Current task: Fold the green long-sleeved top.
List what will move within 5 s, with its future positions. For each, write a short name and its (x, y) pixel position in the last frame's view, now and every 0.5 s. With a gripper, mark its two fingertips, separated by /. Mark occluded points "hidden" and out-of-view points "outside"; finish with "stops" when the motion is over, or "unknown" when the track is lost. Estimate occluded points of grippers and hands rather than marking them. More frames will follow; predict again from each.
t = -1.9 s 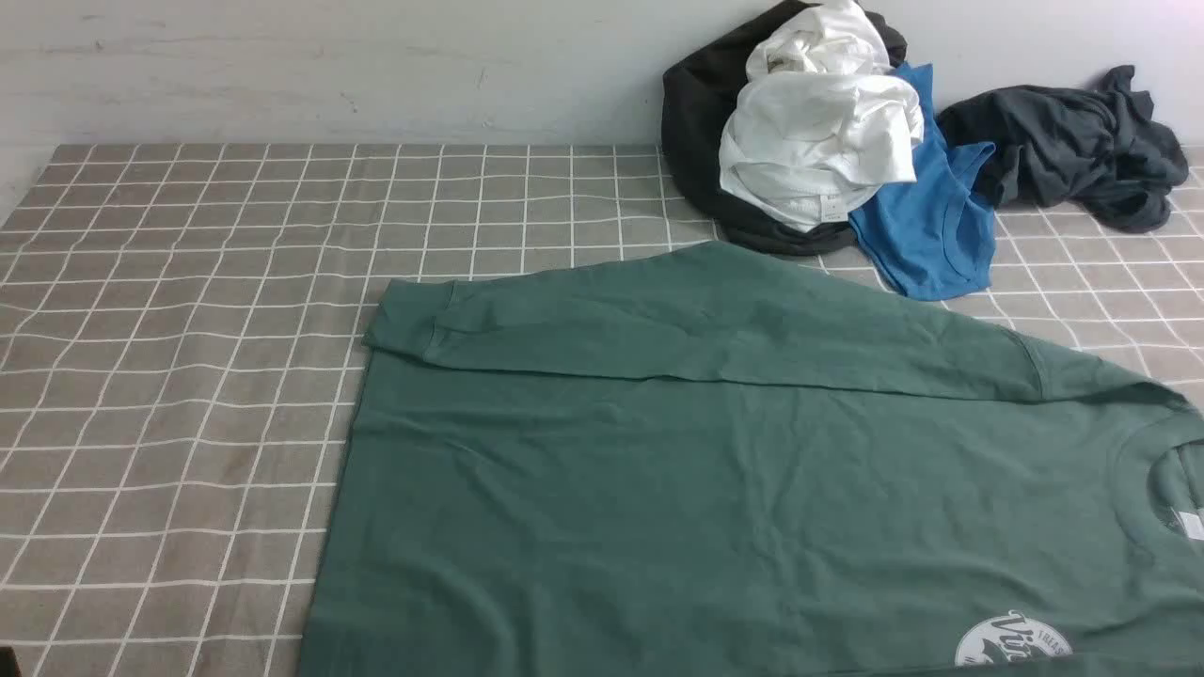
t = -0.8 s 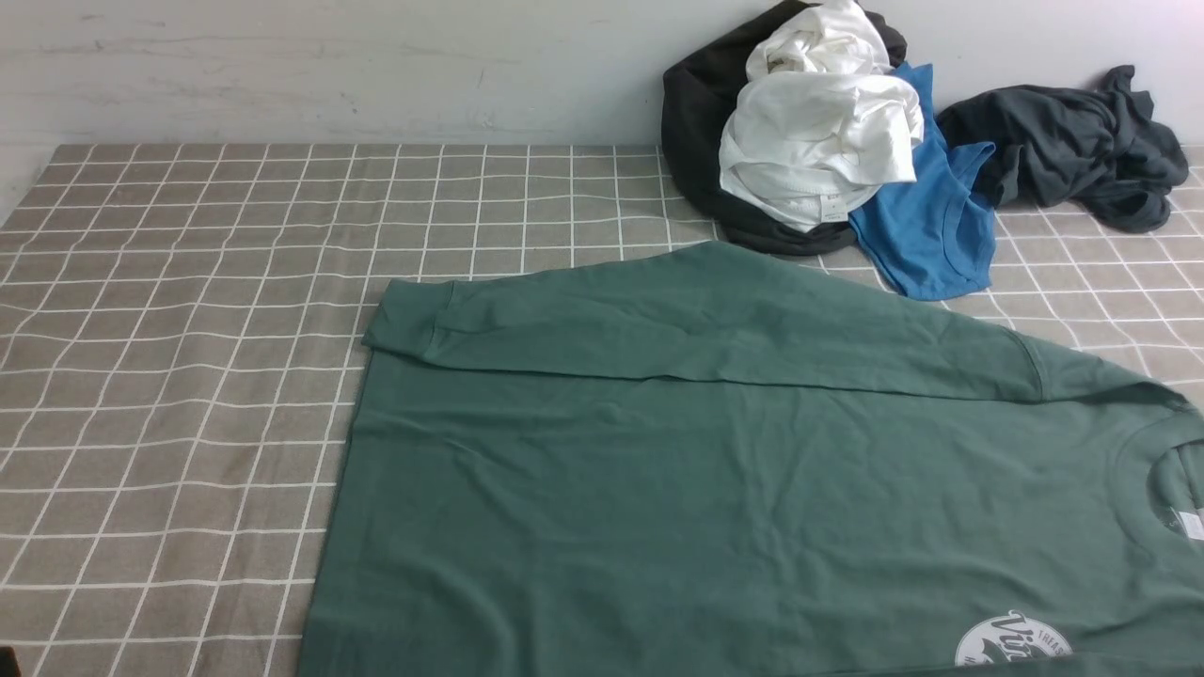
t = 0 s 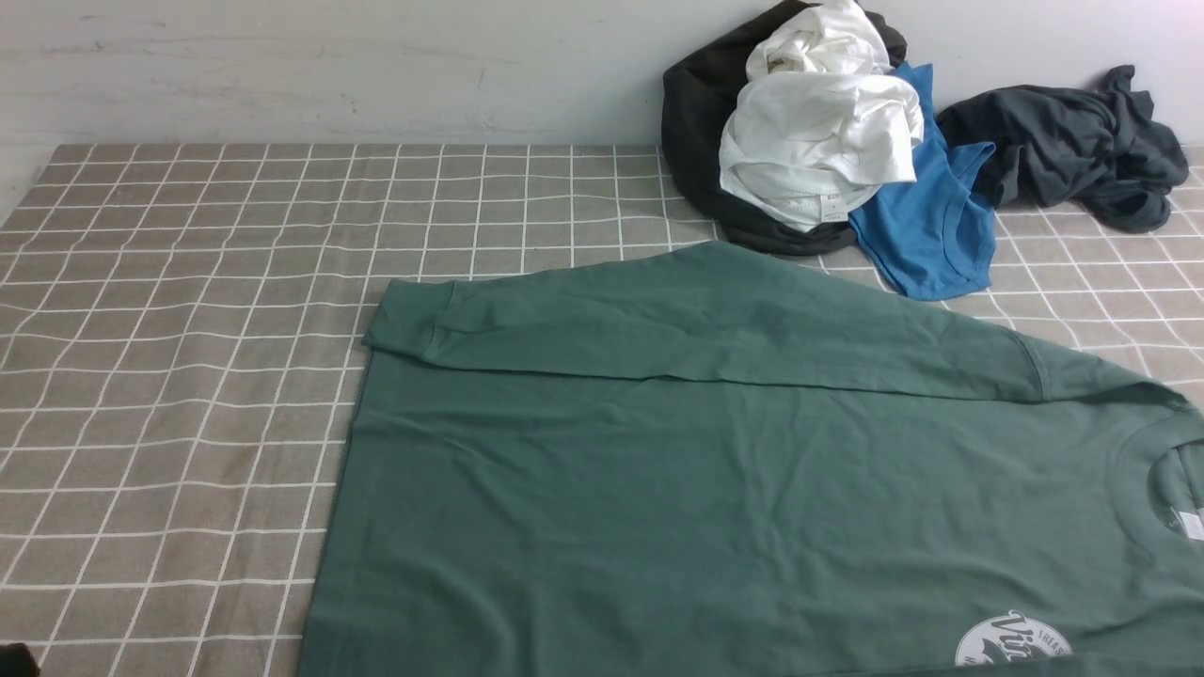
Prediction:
robot's left gripper: (17, 675)/(17, 675) (92, 631)/(92, 631) outside outside outside outside outside outside (416, 462)/(420, 466) (397, 372)/(438, 405) (352, 311)/(414, 325)
robot's right gripper: outside outside outside (1163, 512)/(1163, 512) outside (1147, 674)/(1147, 674) (1143, 665)/(1143, 665) (1139, 666)/(1139, 666) (1181, 648)/(1181, 648) (1166, 578)/(1166, 578) (1084, 490)/(1084, 490)

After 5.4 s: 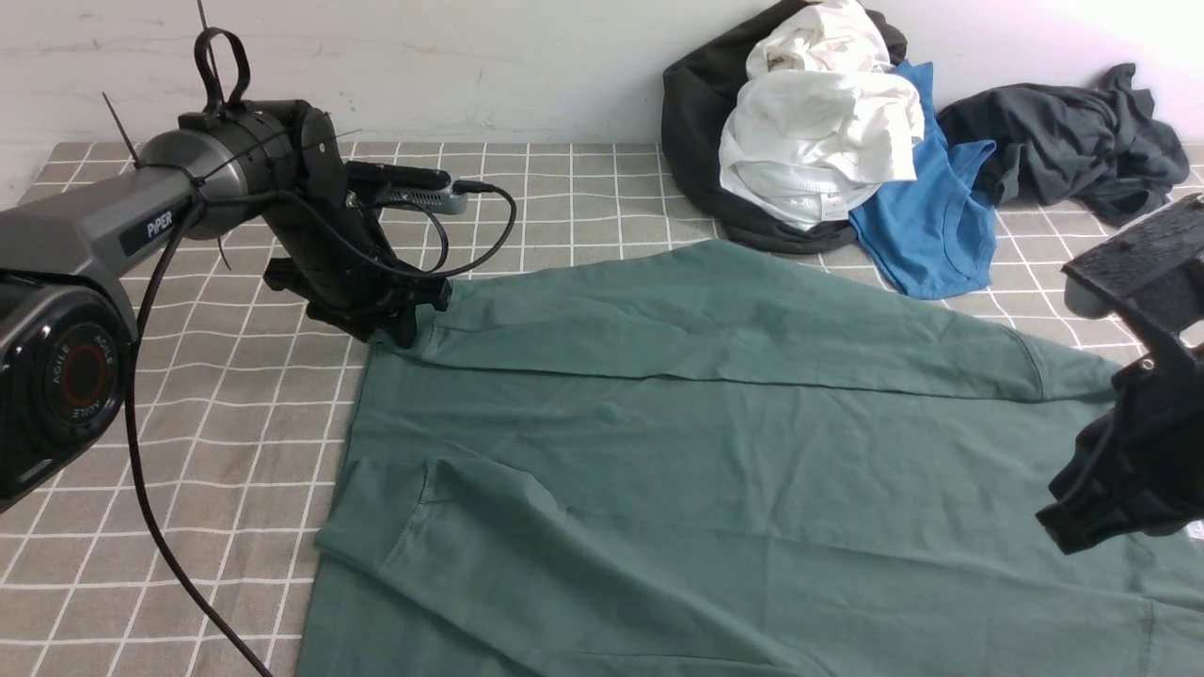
robot's left gripper: (386, 339)/(417, 343) (394, 324)/(397, 325) (369, 294)/(373, 295) (350, 418)/(354, 418) (281, 640)/(298, 644) outside outside outside outside outside outside
robot's right gripper: (1076, 495)/(1076, 495) (1076, 496)/(1076, 496) (1077, 495)/(1077, 495) (1095, 497)/(1095, 497) (1008, 621)/(1009, 619) outside outside outside outside stops

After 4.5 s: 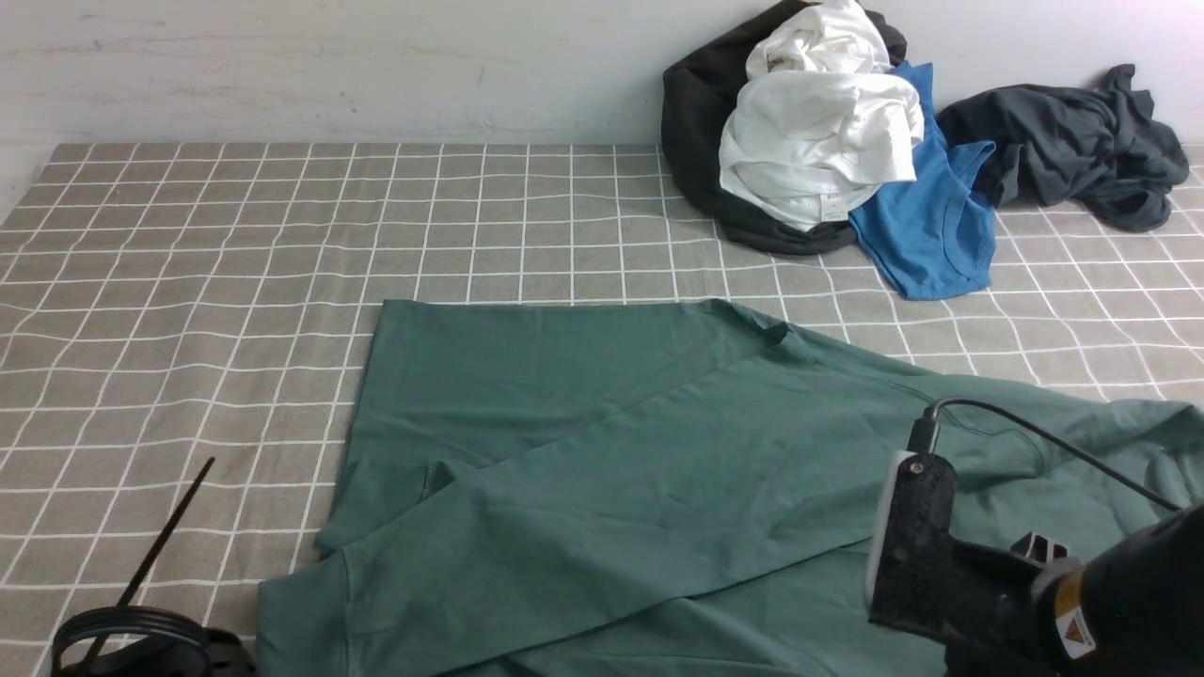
green long-sleeved top: (741, 512) (741, 512) (741, 512) (741, 512) (741, 512) (737, 500) (681, 453) (700, 444) (711, 438) stops
robot's left gripper: outside outside outside outside outside outside (339, 317)/(341, 320) (367, 258)/(369, 260) (381, 315)/(401, 336) (452, 364)/(471, 395) (462, 382)/(462, 383)
robot's right gripper: outside outside outside outside outside (1088, 609)/(1089, 604) (1008, 395)/(1009, 393) (932, 332)/(940, 324) (926, 309)/(964, 280) (899, 311)/(936, 285) (897, 310)/(935, 285)

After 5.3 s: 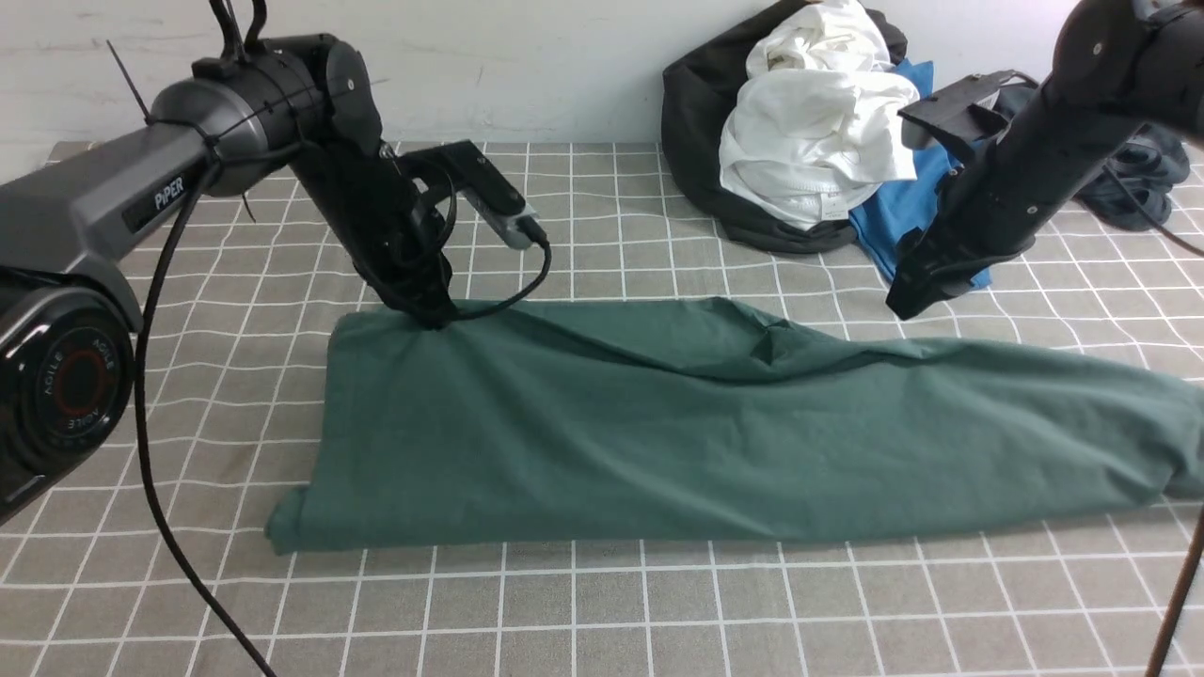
green long-sleeved top: (705, 429) (692, 395) (692, 397) (690, 397) (687, 397) (682, 397) (760, 404) (797, 387) (750, 378) (716, 399) (705, 406)
robot's left gripper: (446, 326)/(447, 327) (423, 281)/(425, 283) (406, 261)/(443, 285) (404, 262)/(416, 269) (433, 277)/(433, 277) (433, 276)/(433, 276) (429, 259)/(429, 259) (357, 124)/(357, 124) (269, 24)/(269, 24) (308, 56)/(308, 56) (328, 37)/(328, 37)
robot's right gripper: (897, 311)/(934, 285) (893, 322)/(927, 296) (778, 358)/(810, 334) (906, 261)/(958, 251) (1116, 411)/(1185, 417) (1091, 454)/(1163, 468) (1150, 441)/(1163, 441) (1163, 143)/(1178, 139) (577, 302)/(589, 294) (610, 227)/(673, 194) (610, 390)/(630, 378)

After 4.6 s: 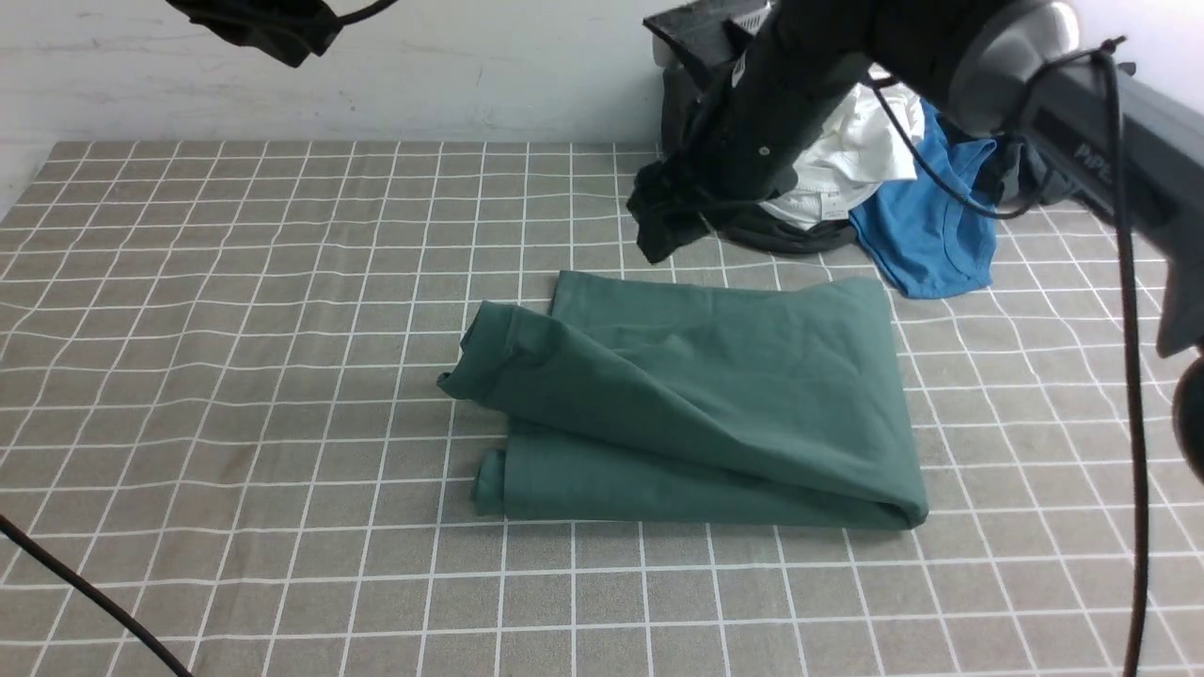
robot's left gripper: (305, 49)/(305, 49) (323, 32)/(323, 32) (115, 206)/(115, 206) outside outside outside stops
robot's right gripper: (647, 255)/(700, 226) (559, 435)/(574, 425) (562, 330)/(578, 315) (849, 309)/(869, 284) (1190, 397)/(1190, 397) outside (1193, 437)/(1193, 437) outside outside stops

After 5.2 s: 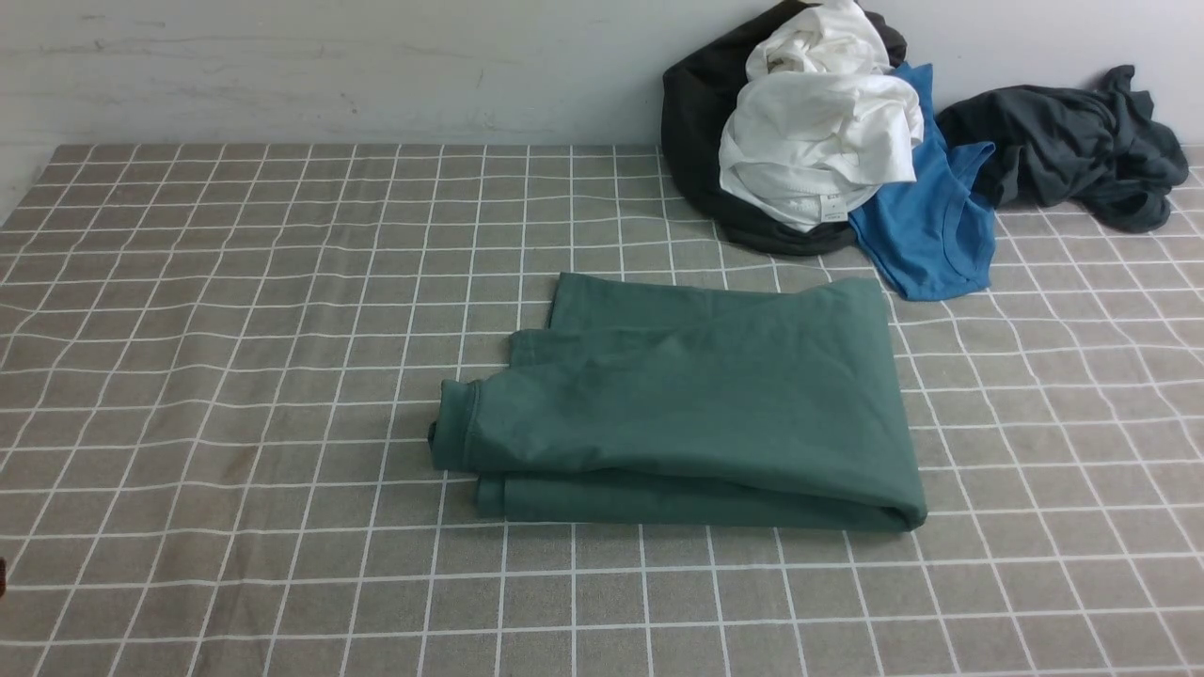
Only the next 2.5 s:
robot's left gripper: outside (6, 653)/(6, 653) outside stops

